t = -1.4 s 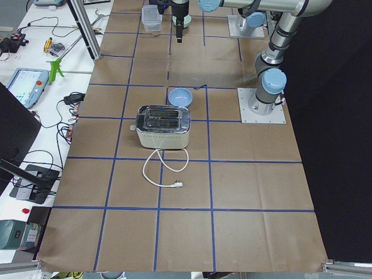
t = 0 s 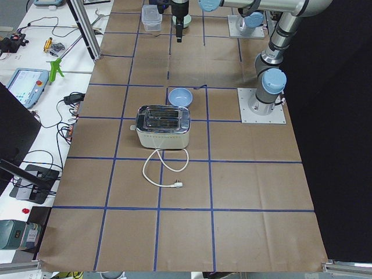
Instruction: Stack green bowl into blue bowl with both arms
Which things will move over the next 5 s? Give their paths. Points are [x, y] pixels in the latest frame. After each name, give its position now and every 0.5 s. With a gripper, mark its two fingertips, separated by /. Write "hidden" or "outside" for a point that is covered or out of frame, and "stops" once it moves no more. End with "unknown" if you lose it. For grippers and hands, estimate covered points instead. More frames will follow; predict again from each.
blue bowl: [180, 98] [180, 98] [180, 98] [180, 98] [180, 98] [180, 98] [178, 90] [174, 72] [169, 53] stops
right gripper: [179, 42]/[179, 39] [178, 52]/[178, 48] [177, 62]/[177, 58] [177, 73]/[177, 69] [179, 87]/[179, 83] [180, 93]/[180, 90] [179, 84]/[179, 82] [176, 66]/[176, 64] [173, 47]/[173, 45] [172, 44]/[172, 41] [170, 41]/[171, 38]

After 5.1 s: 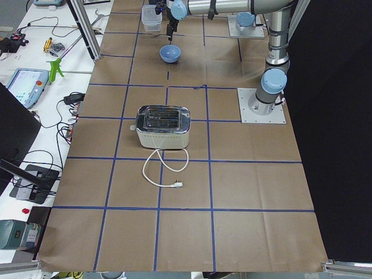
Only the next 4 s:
green bowl: hidden hidden [164, 25] [164, 41] [166, 45] [169, 49] stops
right gripper: [170, 41]/[170, 38] [174, 40]/[175, 37] [178, 41]/[178, 38] [178, 42]/[178, 39] [175, 42]/[175, 39] [171, 42]/[171, 39] stops
left gripper: outside outside [168, 20]/[168, 18] [167, 35]/[167, 33] [168, 38]/[168, 36] [169, 42]/[169, 40] [170, 41]/[170, 39] [170, 39]/[170, 36] [170, 37]/[170, 34]

